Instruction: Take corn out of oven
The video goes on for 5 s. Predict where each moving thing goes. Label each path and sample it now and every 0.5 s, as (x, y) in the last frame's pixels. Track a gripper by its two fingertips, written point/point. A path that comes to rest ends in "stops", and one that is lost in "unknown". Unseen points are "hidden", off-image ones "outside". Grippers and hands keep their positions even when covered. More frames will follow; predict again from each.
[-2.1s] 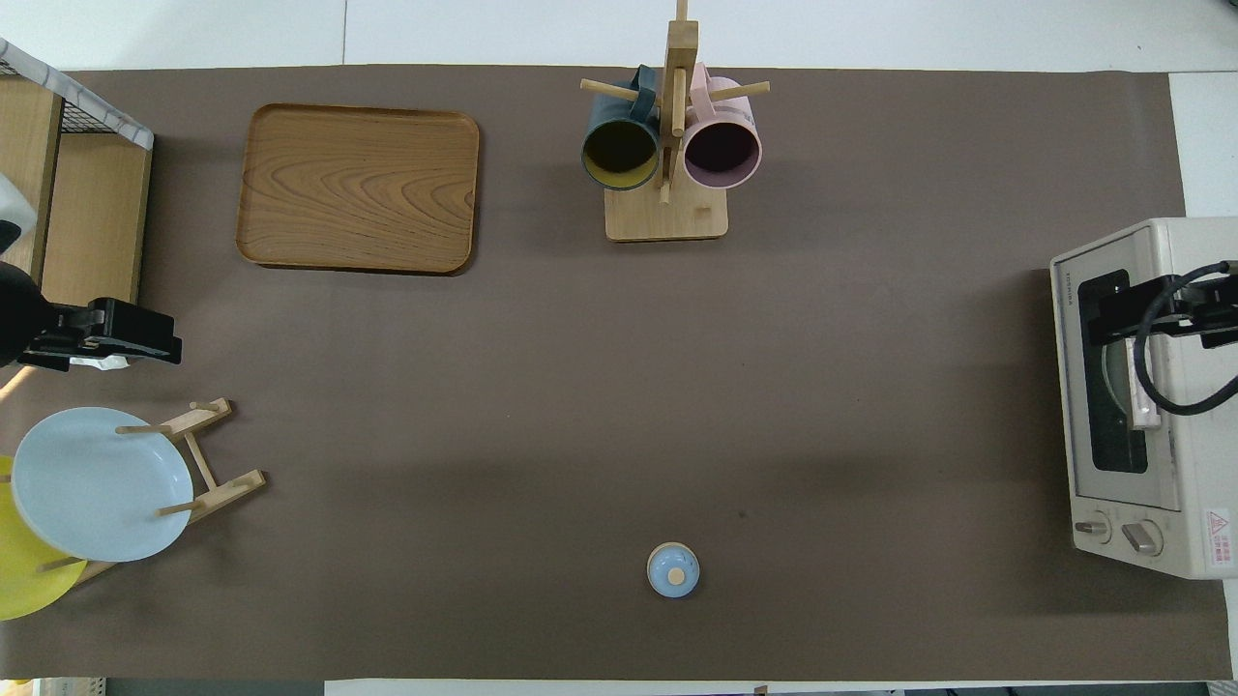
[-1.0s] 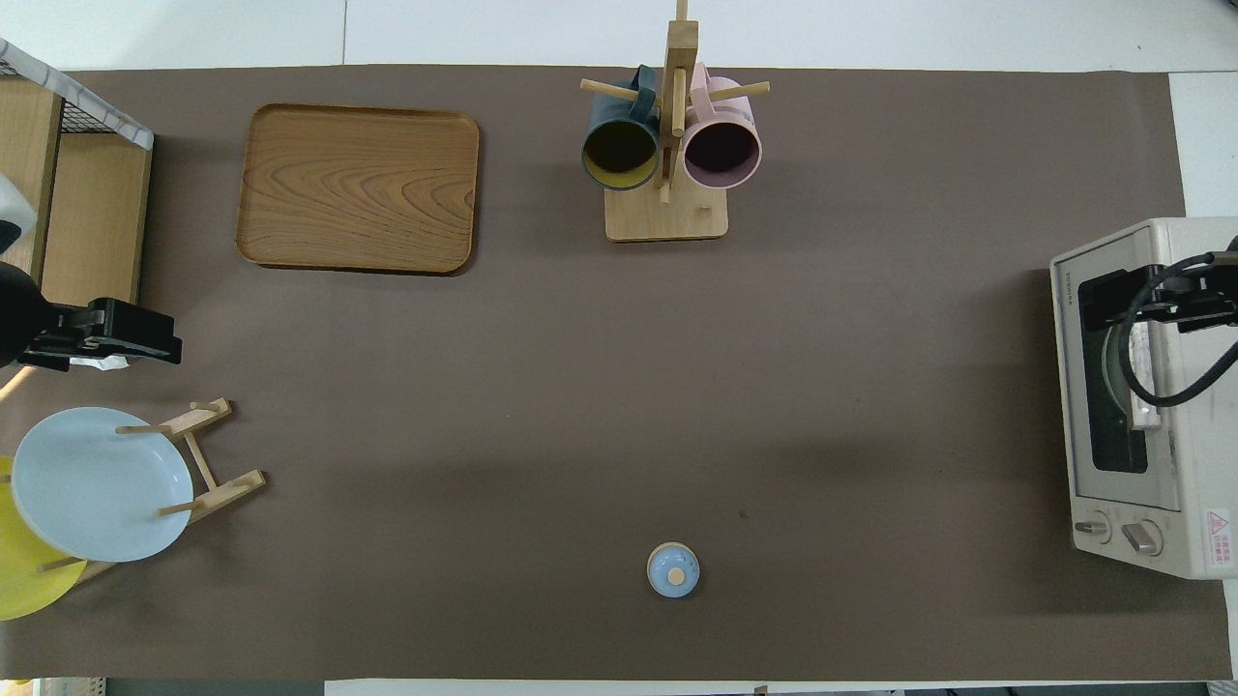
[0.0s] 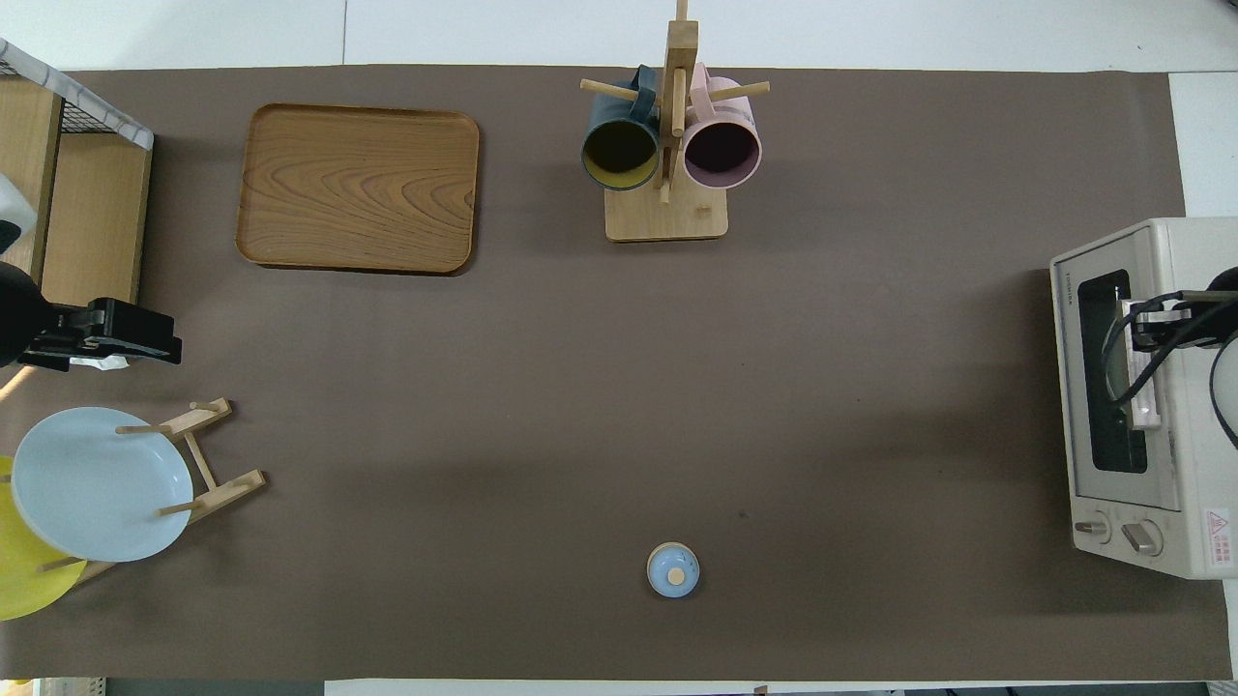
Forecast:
toaster oven door: (1116, 367) (1116, 367) (1116, 367) (1105, 368) (1084, 369) (1050, 371) (1027, 374) (1013, 377) (1004, 379) stops
robot's right gripper: (1143, 340)/(1142, 340) (1138, 350)/(1137, 350) (1132, 354)/(1132, 354) (1122, 354)/(1121, 354) (1079, 353)/(1078, 353) (1012, 348)/(1011, 348) (963, 342)/(962, 342) (942, 346)/(941, 346) (924, 356)/(923, 356) (905, 352)/(905, 352) (979, 335)/(949, 337)

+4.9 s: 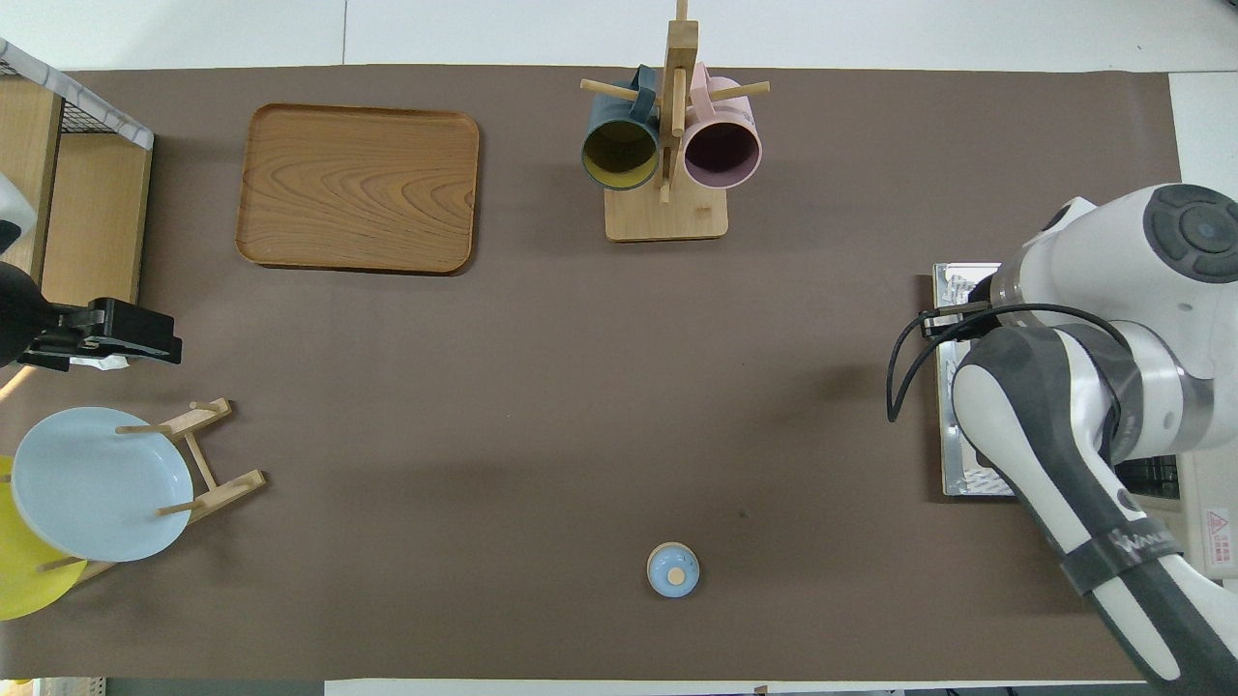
pale green plate: hidden (1095, 360) (1086, 360) (1043, 359) (874, 355) (724, 354) (677, 370) (667, 373) stops
yellow corn cob: hidden (1083, 360) (1076, 360) (1056, 360) hidden (753, 352) (704, 365) hidden (665, 373) stops
robot's left gripper: (168, 348)/(62, 357) (168, 348)/(62, 357) (168, 348)/(62, 357) (168, 348)/(62, 357) (168, 348)/(62, 357) (168, 348)/(62, 357) (168, 348)/(61, 357) (160, 343)/(54, 352) (210, 328)/(107, 341) (393, 322)/(302, 340) (562, 323)/(484, 341)
robot's right gripper: (956, 333)/(939, 334) (1048, 358)/(988, 359) (1022, 372)/(985, 373) (977, 373)/(974, 373) (802, 356)/(800, 356) (651, 362)/(649, 362) (609, 371)/(607, 371) (620, 359)/(593, 357) (764, 324)/(763, 324) (862, 359)/(861, 359) (917, 372)/(916, 372)

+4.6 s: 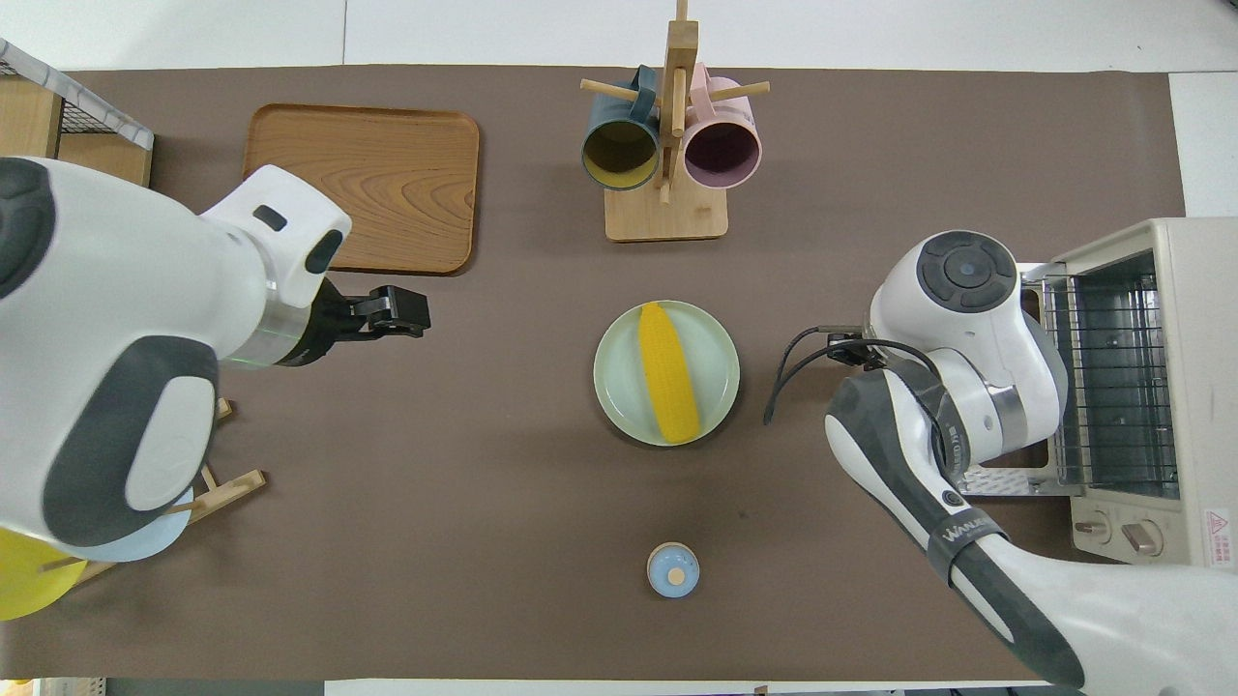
toaster oven door: (1002, 379) (1002, 379) (1006, 378) (1047, 373) (1093, 369) (1115, 367) stops
yellow corn cob: (667, 373) (670, 372) (672, 371) (673, 371) (673, 371) (673, 371) (662, 363) (642, 348) (460, 270) (315, 201) (326, 165)
robot's left gripper: (418, 321)/(328, 340) (578, 322)/(502, 340) (652, 334)/(582, 347) (694, 360)/(625, 366) (700, 368)/(632, 372) (706, 374)/(639, 377) (701, 379)/(652, 382) (668, 361)/(629, 366) (476, 263)/(434, 273) (318, 204)/(278, 215) (343, 169)/(306, 176)
robot's right gripper: (873, 363)/(873, 363) (921, 373)/(920, 373) (933, 372)/(932, 373) (1004, 364)/(1003, 364) (1120, 360)/(1119, 360) (1136, 369)/(1135, 369) (1105, 350)/(1103, 350) (1121, 333)/(1057, 342) (1129, 313)/(1030, 327) (1140, 308)/(1040, 322) (1144, 308)/(1043, 321)

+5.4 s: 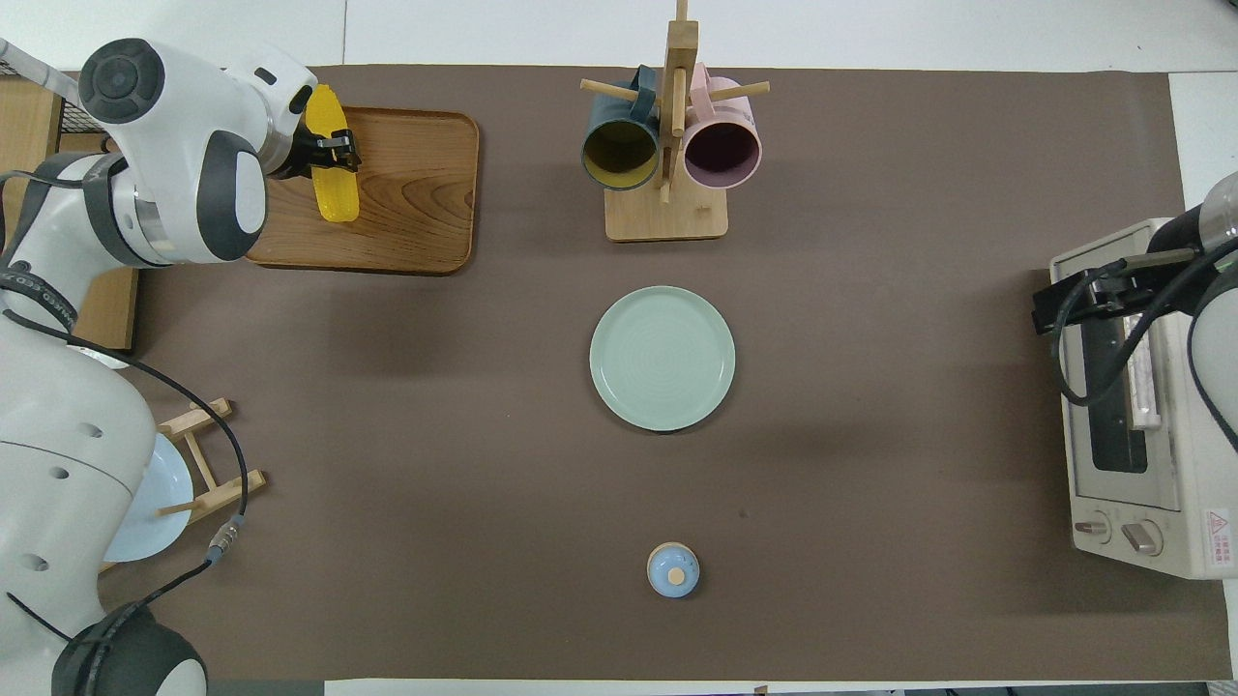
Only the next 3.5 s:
robot's left gripper: (349, 161)/(312, 167) (360, 163)/(295, 173) (255, 161)/(179, 181) (166, 244)/(72, 265) (158, 329)/(60, 348) (177, 326)/(78, 341) (174, 322)/(74, 338) (165, 324)/(63, 335)

